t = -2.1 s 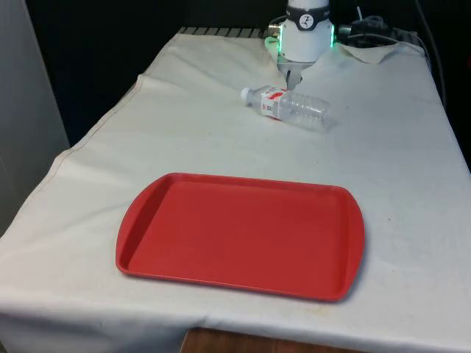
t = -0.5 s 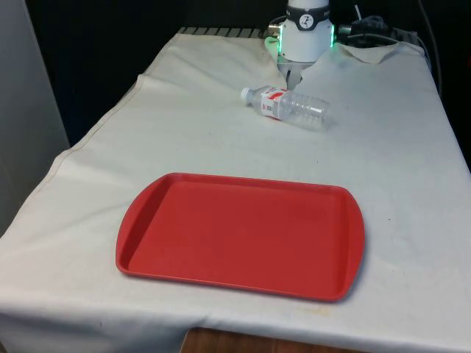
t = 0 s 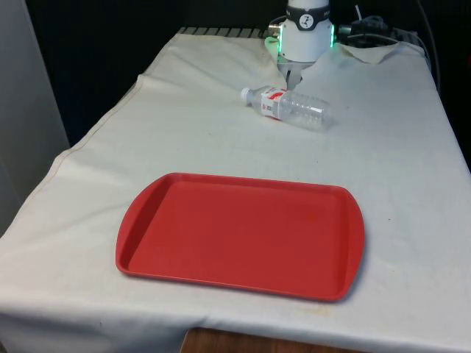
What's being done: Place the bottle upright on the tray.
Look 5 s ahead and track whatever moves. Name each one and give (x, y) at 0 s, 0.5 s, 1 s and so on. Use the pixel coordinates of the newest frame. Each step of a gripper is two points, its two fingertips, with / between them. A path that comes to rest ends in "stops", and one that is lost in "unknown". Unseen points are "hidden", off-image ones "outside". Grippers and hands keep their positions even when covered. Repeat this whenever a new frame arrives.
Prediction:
black robot gripper: outside outside (280, 6)/(327, 7) (282, 12)/(328, 14) (284, 19)/(329, 21) (286, 23)/(330, 26) (288, 23)/(330, 28) (290, 23)/(329, 29) (292, 21)/(329, 29) (295, 22)/(330, 28) (297, 25)/(331, 32)

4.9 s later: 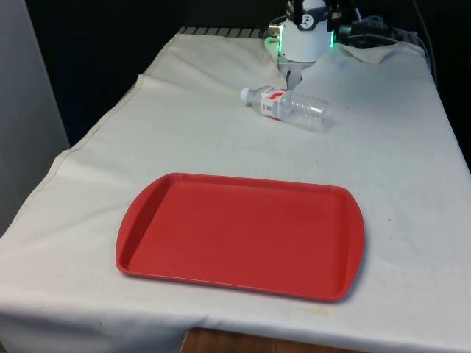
black robot gripper: (297, 24)/(331, 31) (295, 30)/(327, 37) (288, 35)/(316, 44) (283, 40)/(308, 49) (287, 43)/(309, 53) (291, 46)/(310, 56) (295, 48)/(311, 57) (299, 50)/(312, 58) (301, 51)/(312, 60) (304, 55)/(311, 64) (306, 58)/(310, 67)

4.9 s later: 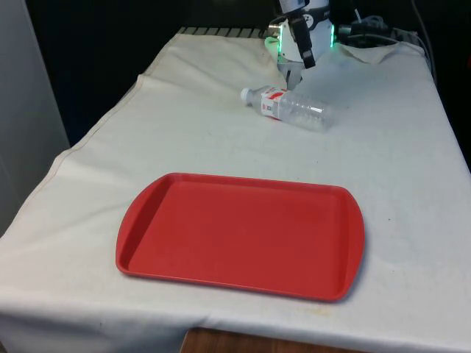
black robot gripper: (305, 57)/(311, 66) (307, 60)/(309, 70) (309, 62)/(307, 74) (310, 65)/(305, 79) (311, 68)/(304, 82) (314, 69)/(304, 83) (316, 68)/(305, 82) (318, 68)/(305, 82) (316, 70)/(301, 83) (308, 76)/(293, 90) (304, 81)/(289, 95)

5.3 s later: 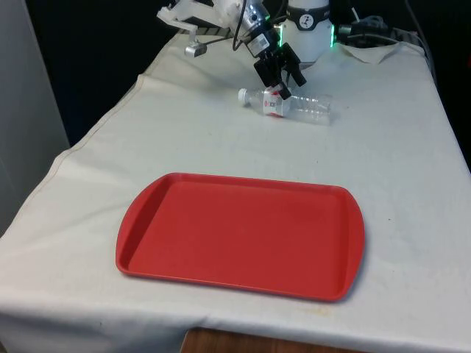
clear plastic bottle: (288, 104) (287, 105) (287, 104) (287, 104) (287, 104) (287, 104) (287, 104) (287, 104) (287, 100) (282, 98) (275, 98)
black robot gripper: (302, 84)/(287, 97) (294, 85)/(278, 98) (280, 88)/(263, 101) (272, 90)/(257, 103) (272, 91)/(257, 105) (273, 91)/(259, 106) (277, 90)/(265, 105) (283, 90)/(275, 105) (283, 87)/(278, 101) (278, 84)/(273, 99) (271, 84)/(265, 98)

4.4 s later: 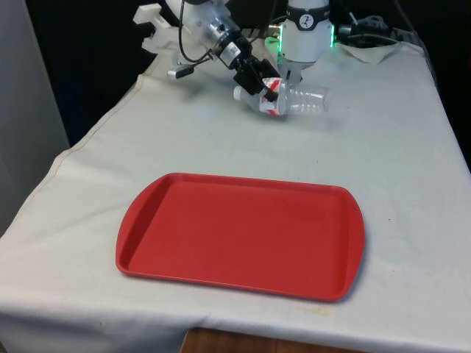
clear plastic bottle: (283, 98) (276, 98) (269, 99) (262, 99) (254, 101) (246, 103) (239, 104) (233, 103) (227, 102) (221, 101) (212, 103)
black robot gripper: (280, 85)/(274, 99) (272, 84)/(267, 98) (264, 84)/(259, 98) (257, 83)/(252, 98) (249, 85)/(244, 100) (241, 86)/(236, 101) (234, 87)/(229, 103) (228, 85)/(223, 101) (221, 83)/(217, 100) (215, 81)/(211, 98) (207, 83)/(203, 101)

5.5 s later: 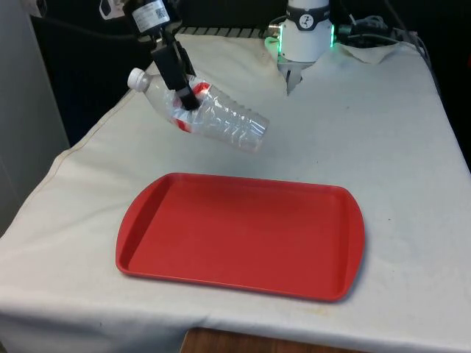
clear plastic bottle: (201, 110) (189, 116) (177, 122) (168, 128) (173, 134) (173, 138) (172, 141) (180, 142) (187, 144) (192, 148) (197, 156)
black robot gripper: (198, 89)/(193, 107) (188, 94)/(181, 113) (177, 99)/(169, 118) (169, 105)/(161, 125) (173, 110)/(166, 131) (172, 115)/(167, 136) (171, 119)/(167, 140) (177, 121)/(176, 142) (182, 125)/(184, 146) (186, 131)/(190, 151) (189, 140)/(194, 159)

